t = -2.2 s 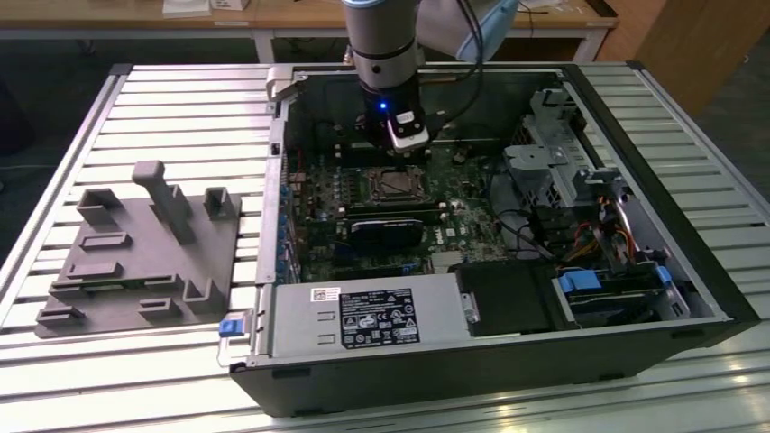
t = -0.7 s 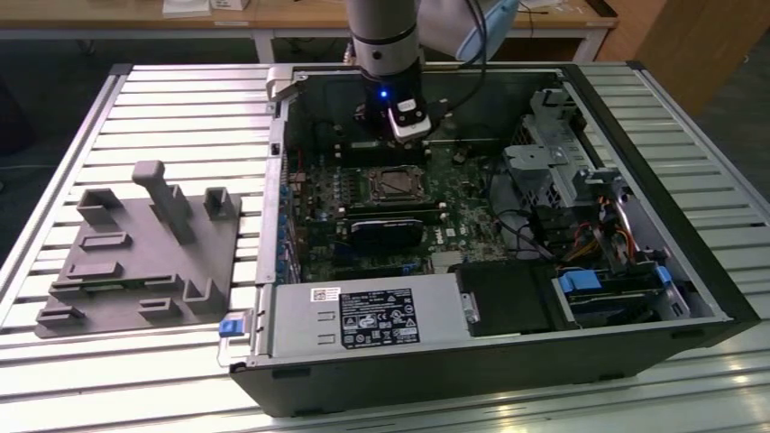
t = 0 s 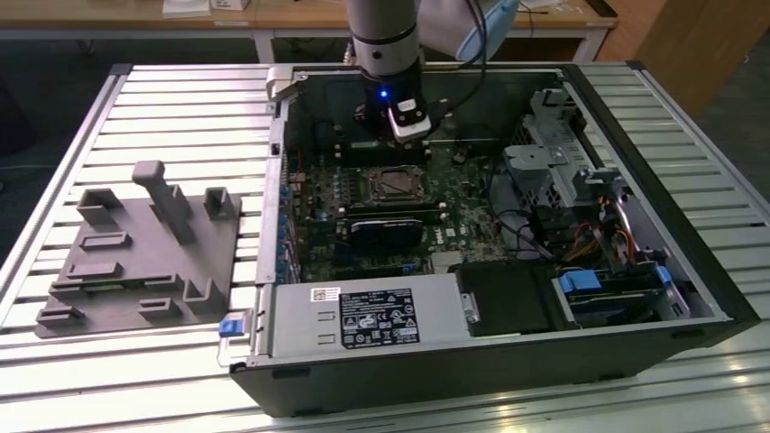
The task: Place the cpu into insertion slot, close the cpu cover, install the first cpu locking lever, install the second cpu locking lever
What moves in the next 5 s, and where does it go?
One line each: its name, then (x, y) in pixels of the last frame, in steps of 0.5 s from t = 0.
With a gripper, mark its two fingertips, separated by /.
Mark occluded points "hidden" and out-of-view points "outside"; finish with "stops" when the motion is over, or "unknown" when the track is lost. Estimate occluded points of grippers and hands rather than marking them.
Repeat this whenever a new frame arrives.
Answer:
gripper: (402, 162)/(402, 162) (400, 165)/(400, 165) (398, 169)/(398, 169) (398, 173)/(398, 173) (399, 178)/(399, 178) (400, 184)/(400, 184) (401, 187)/(400, 186) (401, 186)/(401, 186) (401, 182)/(401, 182) (402, 177)/(402, 177) (403, 173)/(403, 173)

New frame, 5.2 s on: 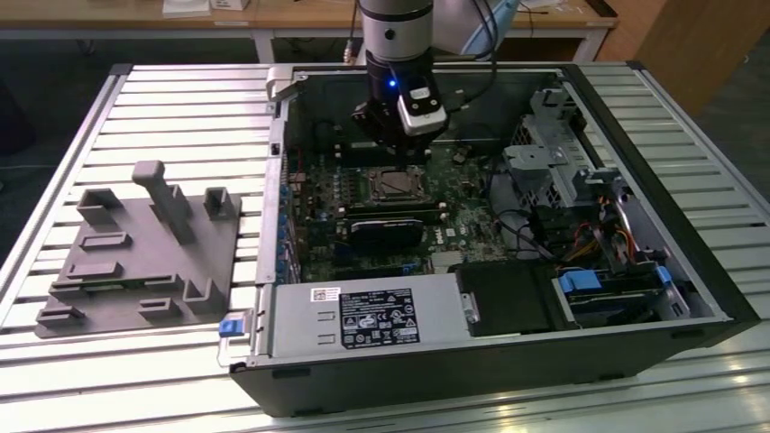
gripper: (403, 172)/(403, 172) (403, 172)/(403, 172) (403, 173)/(403, 173) (403, 175)/(403, 175) (404, 179)/(404, 179) (405, 184)/(405, 184) (406, 189)/(406, 189) (405, 193)/(405, 193) (403, 194)/(403, 194) stops

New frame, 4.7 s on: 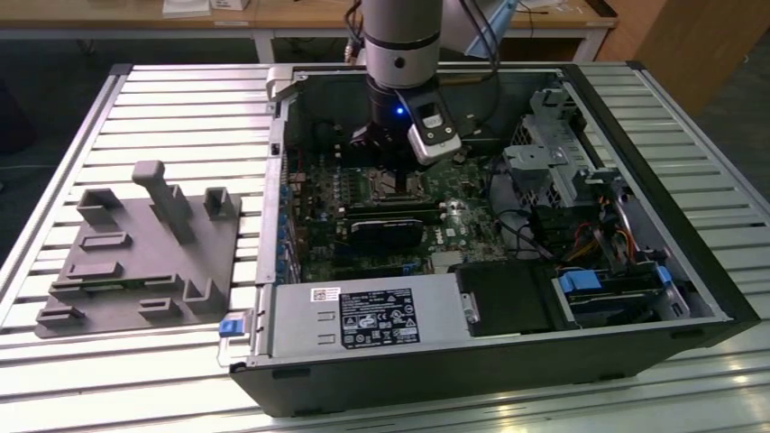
gripper: (402, 195)/(402, 195) (398, 195)/(398, 195) (398, 195)/(398, 195) (396, 197)/(396, 197) (393, 198)/(393, 198) (391, 200)/(390, 200) (389, 201)/(389, 201) stops

